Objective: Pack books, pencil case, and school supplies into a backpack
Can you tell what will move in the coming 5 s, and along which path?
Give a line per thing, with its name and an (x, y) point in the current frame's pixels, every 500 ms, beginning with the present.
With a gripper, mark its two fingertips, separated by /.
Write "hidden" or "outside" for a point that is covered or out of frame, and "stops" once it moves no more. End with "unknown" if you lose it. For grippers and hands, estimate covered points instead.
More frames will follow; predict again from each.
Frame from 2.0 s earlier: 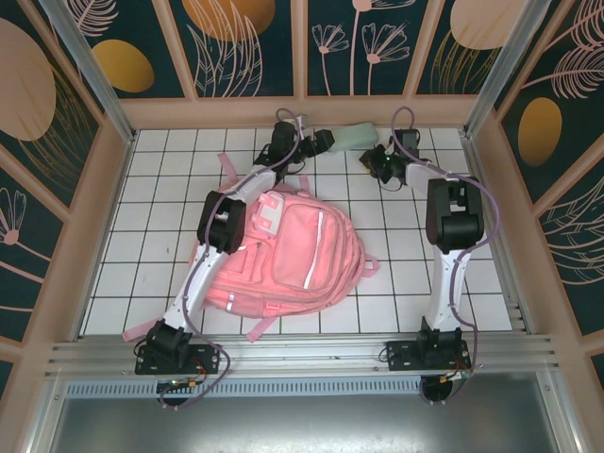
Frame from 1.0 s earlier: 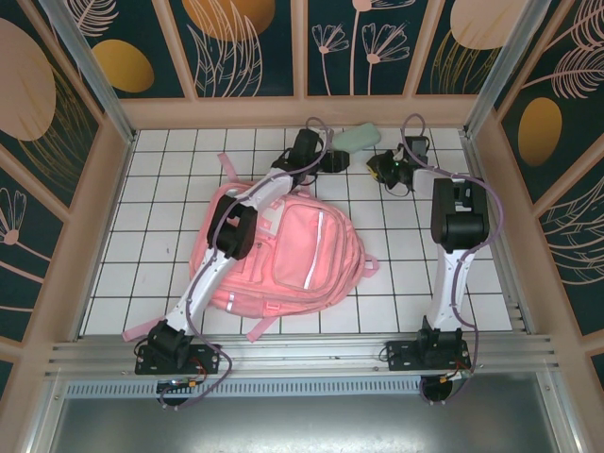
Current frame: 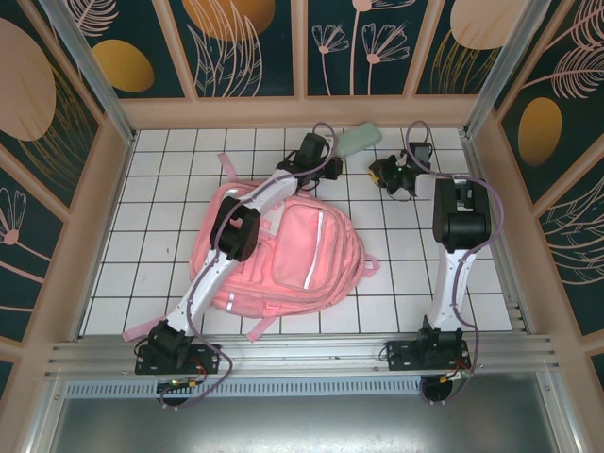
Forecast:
mint green pencil case: (356, 141) (353, 142) (355, 158) (360, 173) (373, 184) (374, 195) (372, 199) (370, 200) (372, 192) (365, 186) (333, 219)
pink backpack: (276, 250) (276, 250) (276, 250) (276, 250) (276, 250) (276, 250) (276, 250) (276, 250) (275, 246) (275, 241) (275, 238)
robot's left gripper: (341, 164)/(341, 164) (348, 159)/(348, 159) (353, 178)/(353, 178) (354, 184)/(362, 184) (309, 157)/(332, 157) (308, 226)/(325, 224) (311, 244)/(325, 242) (320, 249)/(324, 249) (313, 233)/(313, 233) (280, 201)/(281, 201) (273, 196)/(274, 196)
robot's right gripper: (381, 169)/(383, 173) (381, 155)/(389, 179) (361, 143)/(373, 167) (368, 161)/(373, 172) (395, 167)/(399, 176) (398, 178)/(402, 188) (394, 181)/(398, 190) (390, 181)/(394, 190) (392, 177)/(396, 186) (395, 158)/(400, 168) (328, 189)/(335, 194)

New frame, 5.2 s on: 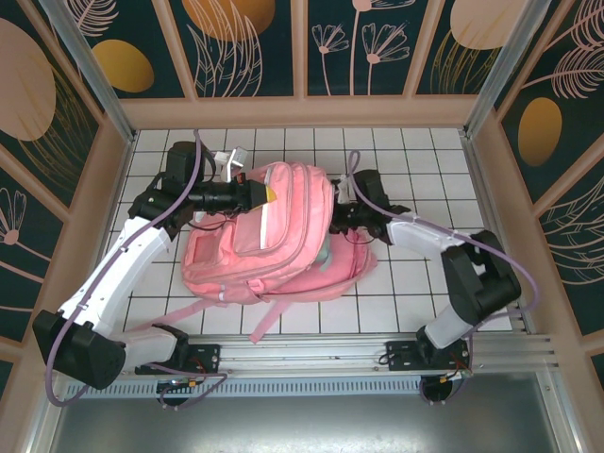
mint green pencil case: (317, 241) hidden (305, 249) hidden hidden hidden hidden hidden hidden hidden hidden
pink backpack: (275, 238) (274, 237) (274, 240) (276, 246) (278, 249) (281, 248) (290, 239) (292, 217) (295, 203) (300, 201) (301, 201)
robot's left gripper: (273, 196)/(273, 196) (272, 195)/(272, 195) (270, 196)/(270, 196) (267, 245)/(283, 240) (231, 282)/(245, 277) (208, 303)/(233, 294) (206, 277)/(236, 267) (231, 210)/(260, 202) (267, 155)/(296, 151) (220, 192)/(250, 184) (243, 264)/(270, 260)
robot's right gripper: (311, 207)/(318, 213) (290, 210)/(307, 223) (318, 204)/(342, 217) (368, 152)/(389, 171) (311, 170)/(333, 180) (320, 191)/(342, 201) (337, 194)/(359, 207) (350, 213)/(371, 227) (305, 241)/(329, 248) (336, 216)/(363, 223) (375, 216)/(395, 231)

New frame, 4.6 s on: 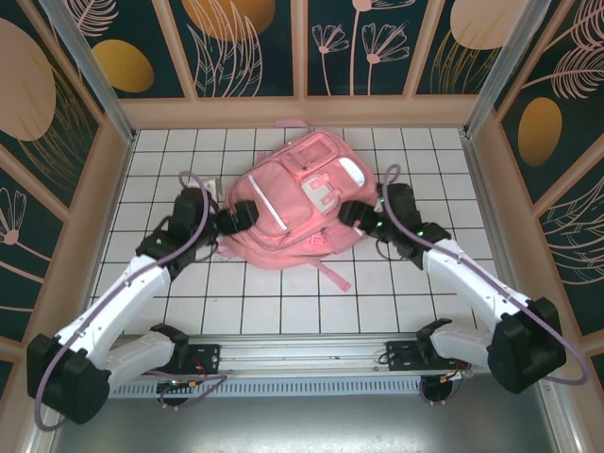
pink backpack: (301, 201) (301, 201) (297, 196) (292, 190) (289, 186) (290, 186) stops
robot's left gripper: (223, 213)/(252, 205) (244, 264)/(271, 259) (243, 262)/(270, 258) (245, 249)/(275, 246) (245, 241)/(272, 238) (262, 253)/(277, 251) (275, 234)/(291, 231) (294, 240)/(304, 237) (282, 239)/(293, 238) (269, 228)/(283, 227) (284, 235)/(303, 235)
robot's right gripper: (357, 204)/(382, 216) (371, 223)/(389, 238) (367, 229)/(367, 230) (349, 212)/(349, 212) (345, 199)/(345, 199) (347, 198)/(347, 198) (348, 205)/(348, 206) (347, 204)/(348, 204) stops

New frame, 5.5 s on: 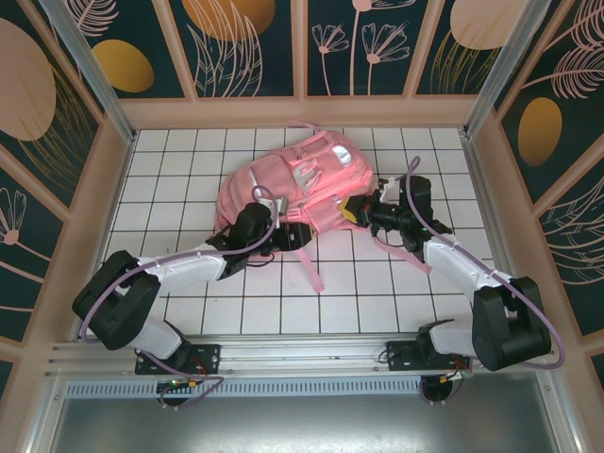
pink backpack: (293, 189) (292, 188) (297, 192) (313, 197) (325, 194) (332, 190) (336, 208) stops
robot's left gripper: (299, 231)/(312, 230) (309, 228)/(315, 228) (306, 227)/(309, 227) (249, 165)/(277, 158) (259, 176)/(279, 167) (297, 221)/(317, 213) (274, 203)/(298, 198) (260, 248)/(274, 247) (269, 246)/(281, 249) (279, 245)/(289, 249) (288, 248)/(288, 248)
robot's right gripper: (349, 198)/(349, 198) (347, 198)/(347, 199) (348, 199)/(348, 200) (392, 212)/(392, 212) (393, 181)/(393, 181) (345, 133)/(359, 143) (394, 148)/(414, 162) (393, 189)/(409, 202) (388, 189)/(402, 200) stops

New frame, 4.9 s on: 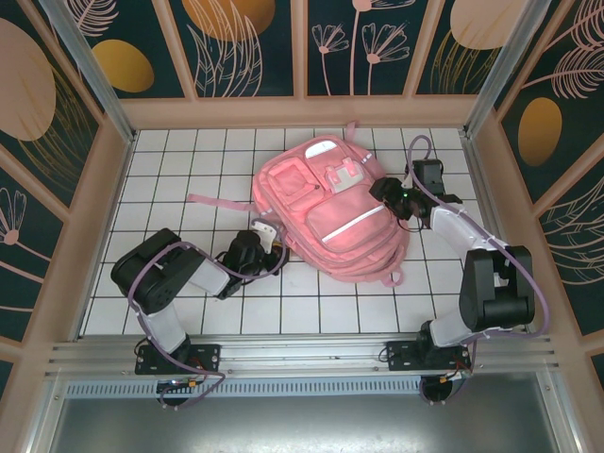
pink backpack: (332, 208) (328, 211) (316, 216) (312, 209) (309, 203) (310, 204) (300, 208) (291, 211) (291, 211) (291, 210) (290, 205)
robot's left gripper: (286, 247)/(290, 248) (281, 252)/(282, 252) (272, 255)/(273, 256) (274, 258)/(274, 259) (313, 259)/(313, 259) (316, 271)/(316, 271) (276, 264)/(277, 264) (249, 261)/(250, 261) (250, 259)/(251, 259) (249, 261)/(250, 261) (260, 264)/(260, 264)
robot's right gripper: (386, 189)/(399, 201) (348, 164)/(371, 171) (284, 189)/(308, 182) (282, 180)/(301, 178) (283, 168)/(299, 170) (287, 161)/(314, 163) (311, 155)/(337, 156) (305, 213)/(331, 215) (265, 220)/(294, 208) (272, 222)/(272, 222) (270, 216)/(271, 216)

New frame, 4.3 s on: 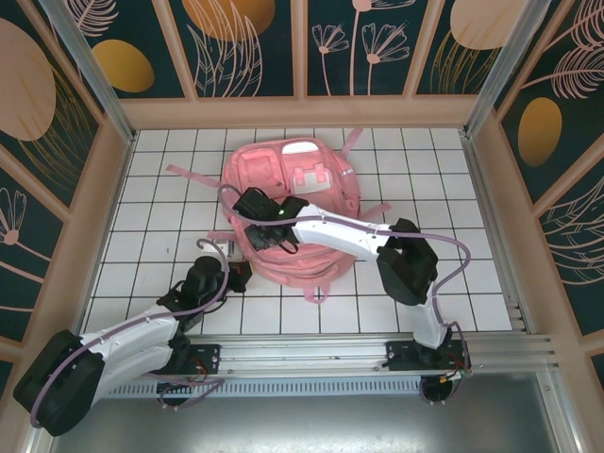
pink backpack: (291, 211) (290, 207) (290, 202) (290, 198) (285, 198) (275, 201) (276, 201) (277, 202) (277, 197) stops
robot's left gripper: (248, 262)/(249, 262) (253, 260)/(254, 260) (273, 268)/(274, 268) (298, 266)/(299, 266) (267, 259)/(267, 259) (232, 257)/(233, 257) (234, 256)/(234, 255) (243, 257)/(244, 257) (272, 276)/(282, 276) (287, 249)/(301, 252) (246, 242)/(262, 237)
robot's right gripper: (268, 224)/(280, 218) (273, 219)/(273, 219) (264, 207)/(264, 207) (255, 184)/(255, 184) (273, 166)/(297, 172) (295, 160)/(317, 163) (303, 226)/(325, 233) (301, 236)/(306, 240) (310, 232)/(310, 232) (353, 201)/(367, 208) (305, 240)/(309, 239)

